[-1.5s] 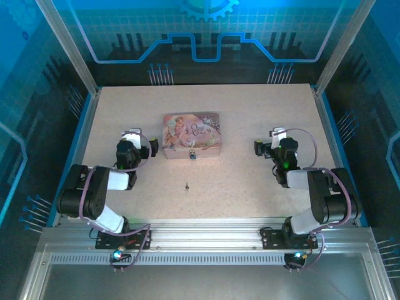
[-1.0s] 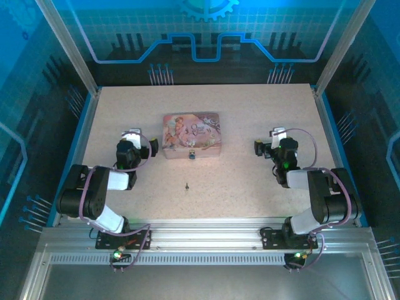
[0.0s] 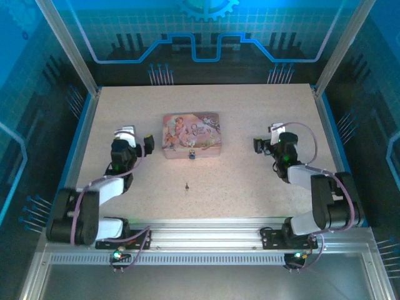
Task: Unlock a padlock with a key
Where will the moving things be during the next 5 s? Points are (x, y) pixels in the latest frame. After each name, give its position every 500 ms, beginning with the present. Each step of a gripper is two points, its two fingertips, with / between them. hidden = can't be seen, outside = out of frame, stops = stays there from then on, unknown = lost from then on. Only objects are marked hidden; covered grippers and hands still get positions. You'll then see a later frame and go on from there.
small metal key: (187, 187) (187, 187) (187, 187) hidden hidden hidden hidden hidden hidden hidden (179, 180)
robot's left gripper: (125, 137)/(147, 136) (131, 146)/(143, 142) (160, 185)/(165, 184) (151, 184)/(157, 183) (150, 182)/(156, 181) (149, 183)/(156, 181) (149, 183)/(157, 181) (150, 182)/(160, 180) (162, 182)/(168, 180) (171, 178)/(175, 175) (175, 174)/(178, 172)
robot's right gripper: (260, 137)/(282, 136) (243, 136)/(260, 134) (194, 181)/(205, 177) (183, 187)/(191, 185) (183, 189)/(190, 186) (185, 188)/(190, 186) (188, 187)/(188, 187) (194, 183)/(194, 183) (189, 180)/(189, 180) (184, 178)/(184, 178) (182, 178)/(182, 178)

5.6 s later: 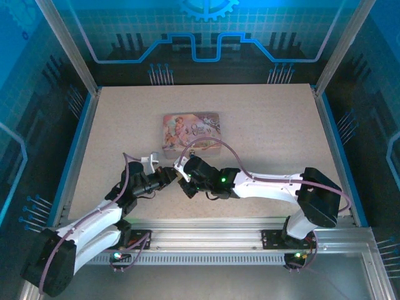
small metal key: (179, 179) (181, 172) (185, 170) (191, 171) (191, 172) (192, 171) (193, 171) (194, 169) stops
robot's left gripper: (177, 171)/(178, 171) (178, 166)/(178, 166) (186, 161)/(186, 161) (194, 160)/(194, 160) (196, 161)/(196, 161) (196, 161)/(196, 161) (197, 155)/(198, 162) (189, 157)/(191, 164) (193, 160)/(194, 163) (194, 161)/(194, 161) (193, 165)/(193, 165)
robot's right gripper: (181, 178)/(181, 178) (182, 182)/(190, 173) (201, 172)/(204, 167) (195, 169)/(197, 166) (194, 170)/(195, 167) (193, 170)/(193, 170) (195, 167)/(195, 167) (197, 164)/(197, 164) (197, 164)/(197, 164) (197, 164)/(197, 164) (206, 160)/(209, 154)

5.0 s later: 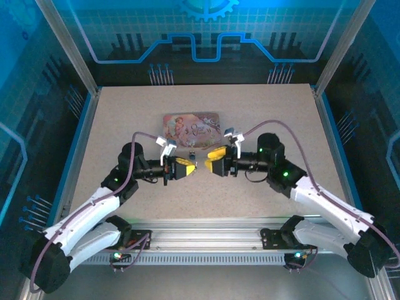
small metal key: (196, 167) (197, 174) (198, 175) (198, 165) (184, 151) stops
robot's left gripper: (193, 165)/(193, 165) (196, 170)/(196, 170) (196, 172)/(196, 172) (193, 164)/(195, 171) (179, 152)/(184, 157) (178, 144)/(179, 148) (181, 147)/(181, 151) stops
robot's right gripper: (205, 160)/(209, 155) (202, 168)/(205, 162) (197, 169)/(199, 166) (198, 164)/(198, 164) (184, 144)/(184, 144) (181, 143)/(181, 143) (184, 147)/(184, 147) stops

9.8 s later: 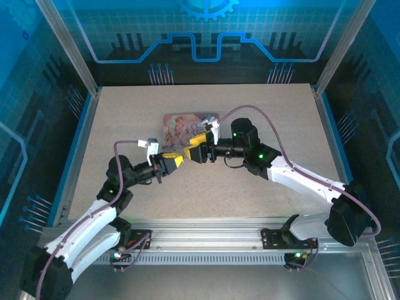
small metal key: (182, 159) (169, 160) (162, 165) (158, 168) (159, 169) (162, 169) (163, 169) (165, 170) stops
pink illustrated tin box: (192, 135) (192, 135) (192, 135) (191, 134) (189, 131) (188, 127) stops
robot's left gripper: (180, 155)/(180, 155) (160, 162)/(160, 162) (154, 170)/(154, 170) (154, 172)/(154, 172) (154, 172)/(154, 172) (159, 172)/(159, 172) (160, 171)/(160, 171) (161, 172)/(161, 172) stops
robot's right gripper: (185, 147)/(191, 141) (191, 158)/(204, 155) (187, 164)/(198, 163) (189, 155)/(200, 155) (189, 152)/(194, 152) (192, 149)/(192, 149) (182, 145)/(194, 145) (184, 147)/(195, 146) (184, 146)/(193, 146) stops

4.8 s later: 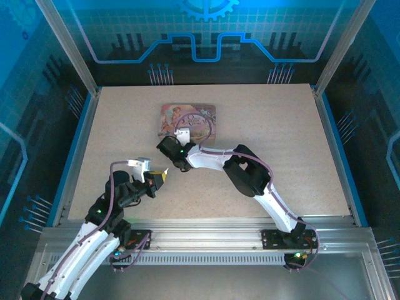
small metal key: (166, 171) (167, 172) (167, 172) (171, 172) (181, 171) (190, 171) (194, 162) (196, 157) (197, 157) (195, 158) (191, 158)
pink illustrated tin box: (187, 126) (189, 127) (191, 129) (192, 131) (191, 135) (191, 139) (194, 140) (198, 139) (199, 139) (200, 140) (202, 141)
robot's left gripper: (162, 174)/(162, 174) (162, 174)/(162, 174) (163, 174)/(163, 174) (165, 175)/(165, 175) (179, 181)/(179, 181) (188, 172)/(188, 172) (192, 162)/(192, 162) (194, 157)/(194, 157) (194, 159)/(194, 159) (193, 157)/(193, 157) (190, 161)/(190, 161)
robot's right gripper: (183, 145)/(191, 145) (185, 145)/(190, 145) (187, 148)/(190, 148) (192, 152)/(196, 151) (191, 154)/(195, 154) (195, 155)/(198, 155) (197, 154)/(200, 155) (198, 150)/(201, 151) (200, 149)/(202, 150) (199, 145)/(200, 145) (204, 151)/(205, 151)

